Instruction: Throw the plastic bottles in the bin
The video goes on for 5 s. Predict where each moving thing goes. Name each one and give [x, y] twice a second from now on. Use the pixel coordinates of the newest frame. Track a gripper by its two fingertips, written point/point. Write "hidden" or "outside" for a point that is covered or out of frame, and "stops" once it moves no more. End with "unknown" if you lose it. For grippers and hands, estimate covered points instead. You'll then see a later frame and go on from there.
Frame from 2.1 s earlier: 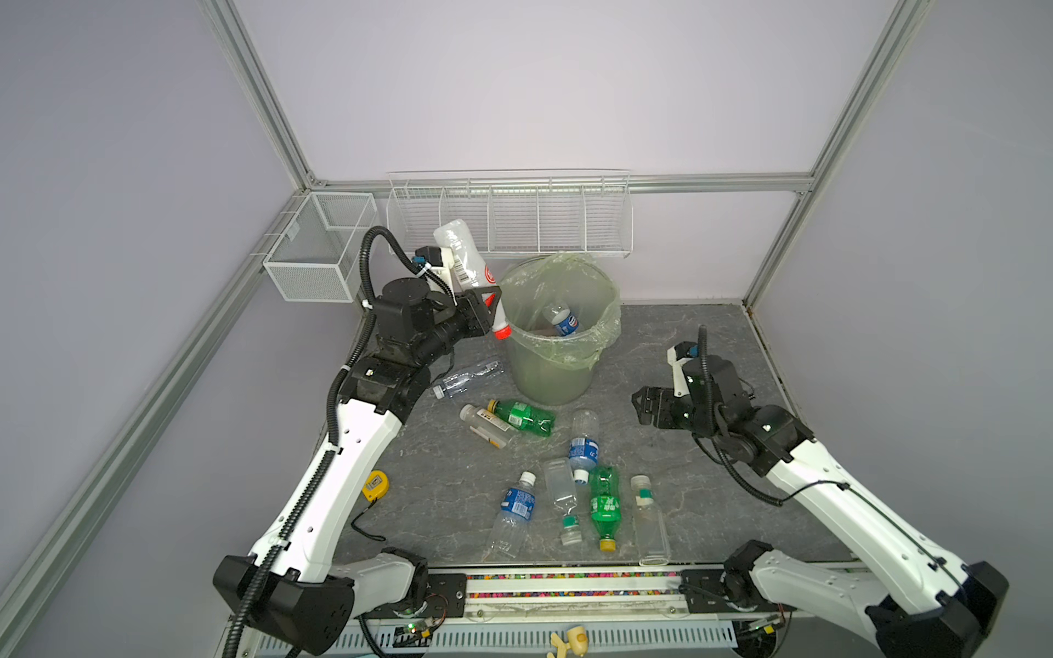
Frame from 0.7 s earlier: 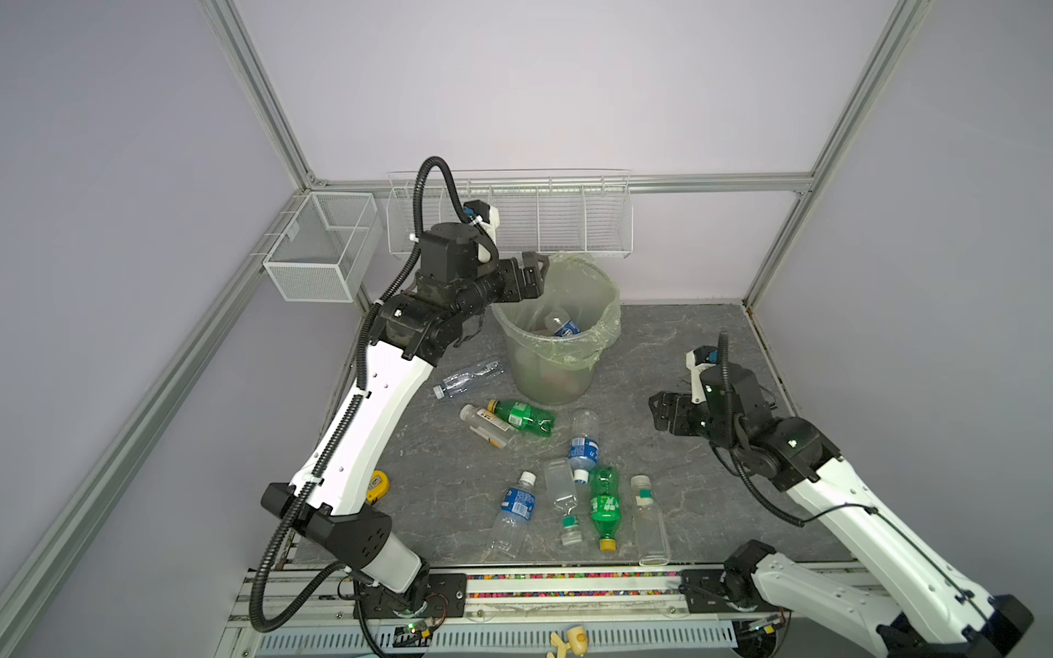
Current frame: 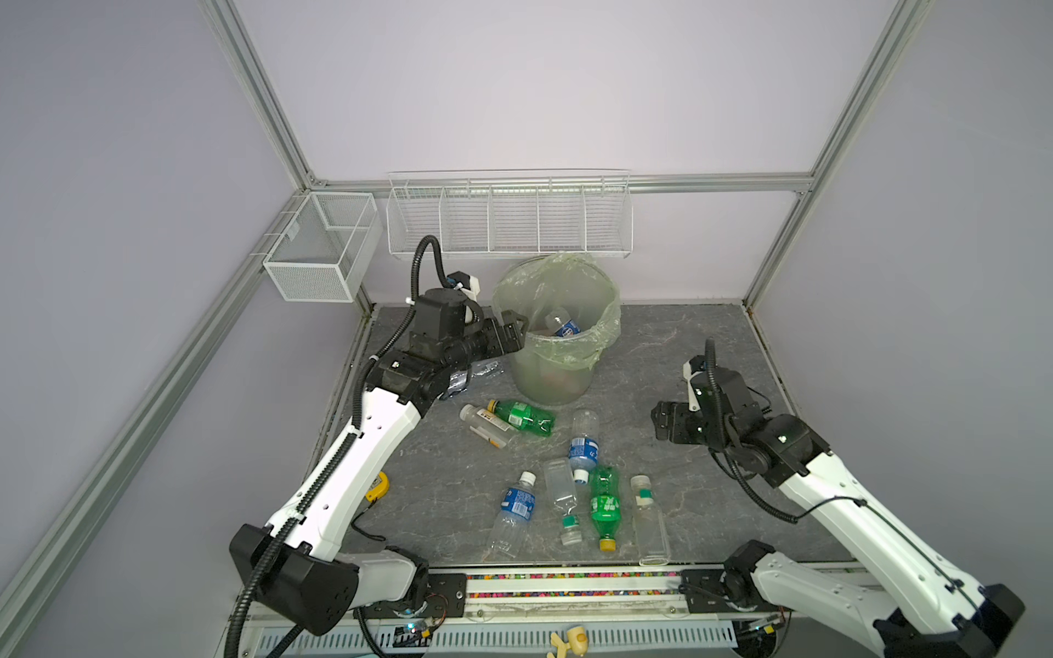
clear bottle with green band: [648, 521] [648, 521] [648, 521] [648, 521] [648, 521] [648, 521] [651, 506] [656, 479] [647, 438] [628, 397] [617, 360]
left gripper: [525, 316]/[522, 347] [520, 362]/[517, 390] [516, 381]/[511, 408] [511, 393]/[506, 420] [505, 394]/[501, 422] [500, 394]/[498, 423] stops
right gripper: [653, 408]/[658, 438] [665, 436]/[670, 466] [654, 459]/[657, 490] [641, 479]/[645, 512] [631, 494]/[636, 529] [627, 504]/[633, 539] [631, 492]/[637, 526] [639, 467]/[643, 500] [631, 429]/[633, 462] [612, 394]/[615, 427] [599, 362]/[607, 397]

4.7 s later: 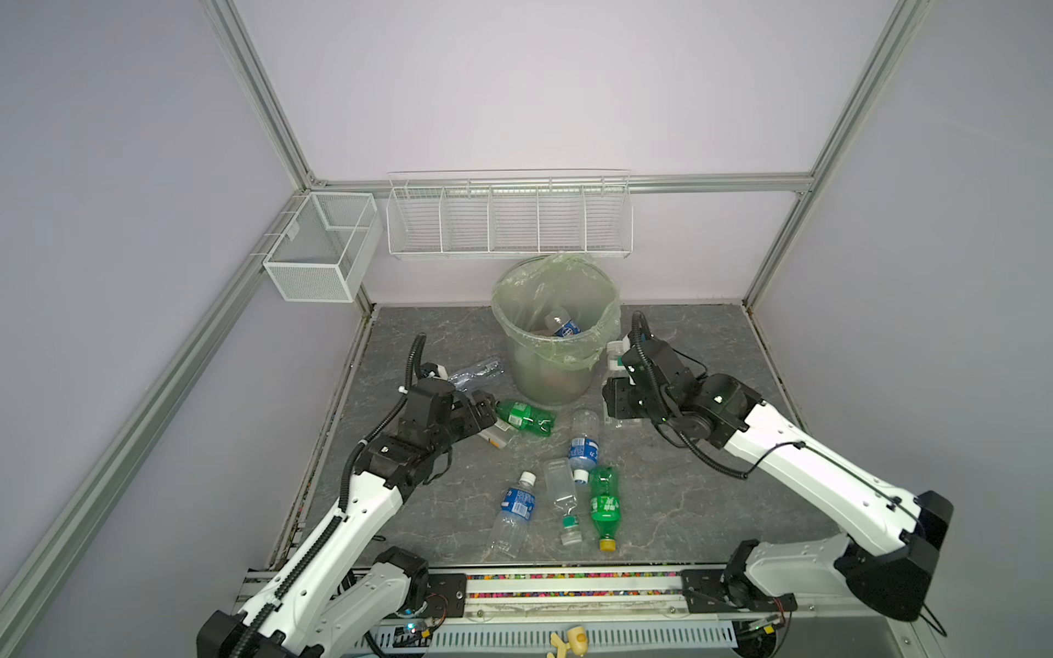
clear bottle with green band: [620, 383] [614, 345] [606, 313] [606, 314] [595, 325] [575, 332] [559, 337] stops
left gripper: [494, 395]/[495, 424] [495, 393]/[497, 423] [494, 392]/[496, 422] [493, 392]/[494, 421] [492, 392]/[494, 421] [492, 392]/[495, 421] [493, 394]/[496, 424] [497, 408]/[498, 436] [500, 425]/[499, 451] [507, 438]/[504, 466] [516, 451]/[512, 481]
right gripper: [604, 383]/[609, 416] [596, 348]/[606, 384] [587, 318]/[597, 357] [587, 319]/[596, 358] [591, 328]/[599, 364] [593, 332]/[603, 366] [597, 341]/[607, 372] [605, 368]/[614, 398] [606, 386]/[615, 415] [609, 393]/[617, 423] [612, 395]/[620, 424]

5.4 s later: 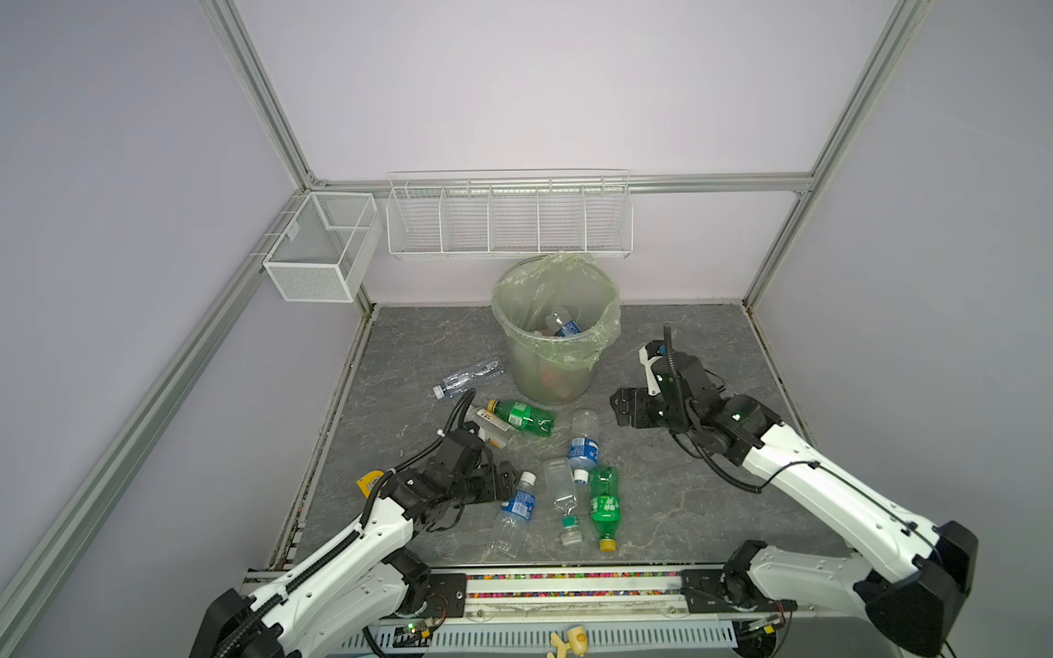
blue-label water bottle: [515, 513] [515, 513] [515, 513] [520, 513] [516, 507] [509, 486] [498, 449] [492, 390] [489, 356] [490, 364] [535, 343]
left gripper: [515, 466]/[512, 498] [523, 485]/[520, 520] [523, 492]/[520, 528] [531, 500]/[526, 535] [528, 499]/[521, 529] [524, 480]/[518, 511] [511, 444]/[508, 476] [505, 395]/[503, 428] [503, 369]/[502, 404] [505, 380]/[502, 418] [544, 316]/[543, 354]
right gripper: [610, 395]/[619, 424] [610, 396]/[619, 426] [610, 396]/[619, 426] [612, 396]/[619, 426] [617, 400]/[625, 431] [621, 401]/[629, 431] [625, 403]/[632, 435] stops

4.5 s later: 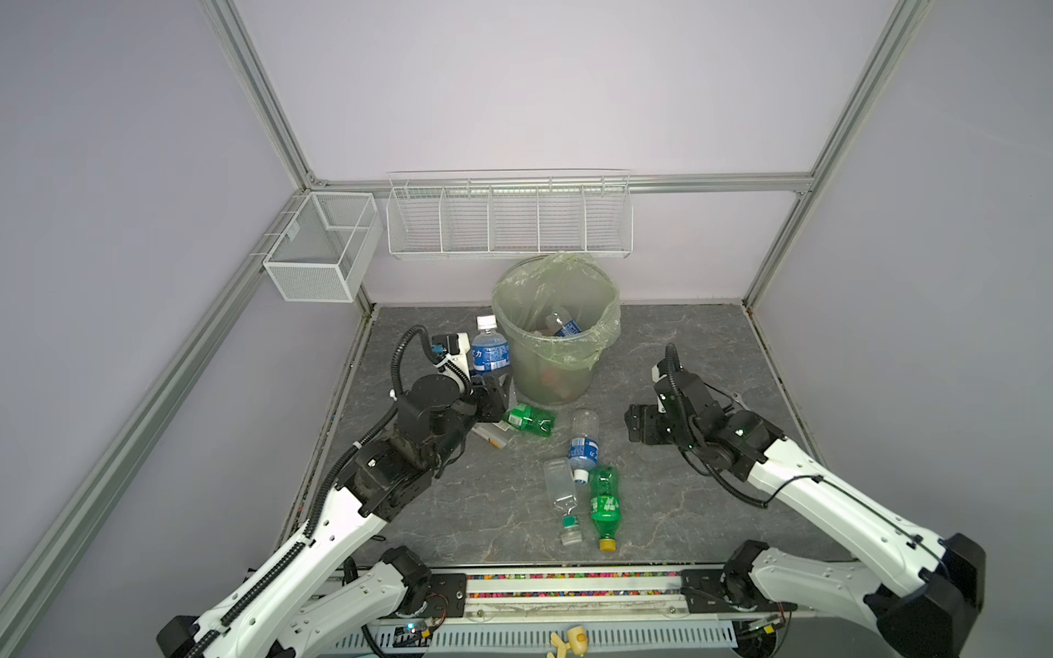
blue-label water bottle: [490, 364] [535, 343] [570, 325] stops
left gripper: [505, 380]/[502, 418] [544, 316]/[543, 354] [568, 273]/[568, 310] [531, 311]/[531, 349] [516, 349]/[518, 383] [511, 372]/[514, 402] [508, 383]/[512, 415] stops
right gripper: [625, 410]/[630, 441] [627, 410]/[633, 440] [629, 411]/[636, 441] [633, 418]/[640, 447] [629, 426]/[634, 456] [620, 438]/[625, 469] [610, 449]/[614, 480] [604, 459]/[607, 492] [593, 471]/[595, 504] [588, 478]/[590, 511] [591, 481]/[594, 510]

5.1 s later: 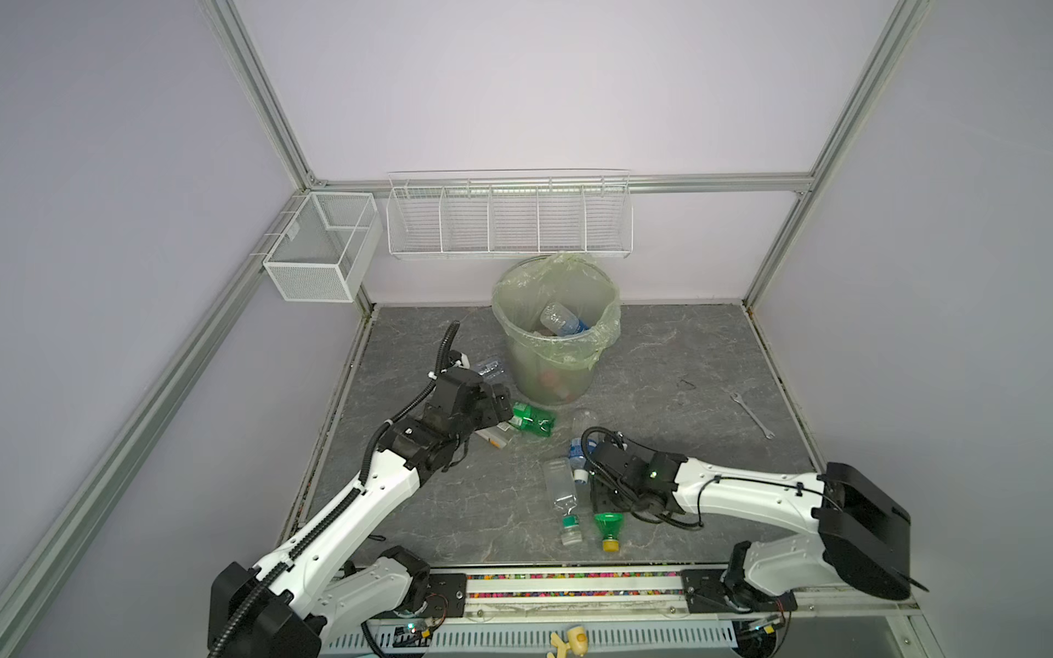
green bottle with yellow cap: [609, 507] [624, 489] [632, 450] [635, 412] [619, 376] [621, 363] [624, 347] [597, 286] [553, 337] [558, 355] [559, 359]
left gripper: [507, 387]/[510, 419] [507, 387]/[510, 419] [504, 387]/[508, 420] [501, 388]/[506, 421] [500, 389]/[505, 421] [497, 390]/[504, 421] [495, 390]/[501, 421] [495, 390]/[500, 421] [495, 390]/[502, 421] [498, 395]/[505, 425] [501, 413]/[507, 441]
right gripper: [592, 482]/[596, 510] [610, 467]/[612, 497] [618, 432]/[622, 464] [619, 396]/[626, 430] [603, 362]/[611, 397] [605, 350]/[615, 387] [607, 334]/[617, 373] [579, 271]/[587, 311] [579, 283]/[589, 317] [608, 343]/[616, 376] [620, 379]/[629, 411]

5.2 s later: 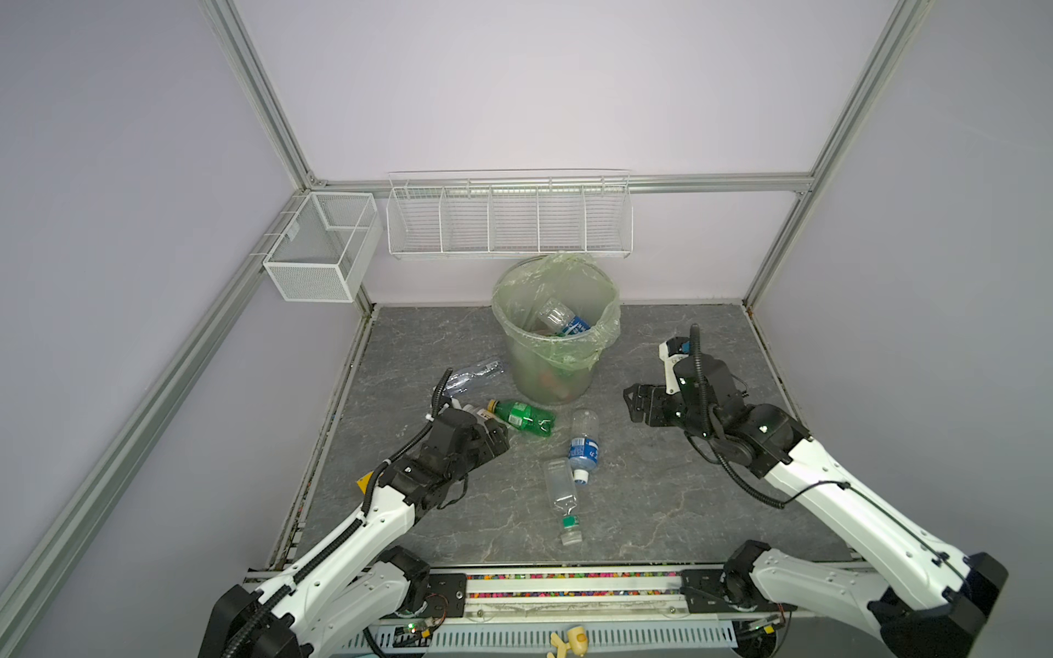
clear bottle with green band: [564, 500] [564, 500] [564, 500] [564, 500] [564, 500] [558, 502] [551, 501] [538, 485] [514, 459] [497, 431] [493, 409]
left gripper: [502, 423]/[507, 449] [525, 438]/[525, 464] [540, 445]/[541, 473] [559, 451]/[560, 482] [580, 458]/[580, 489] [576, 463]/[575, 491] [568, 463]/[565, 490] [554, 448]/[551, 478] [528, 426]/[526, 456] [504, 402]/[505, 433] [499, 380]/[501, 417]

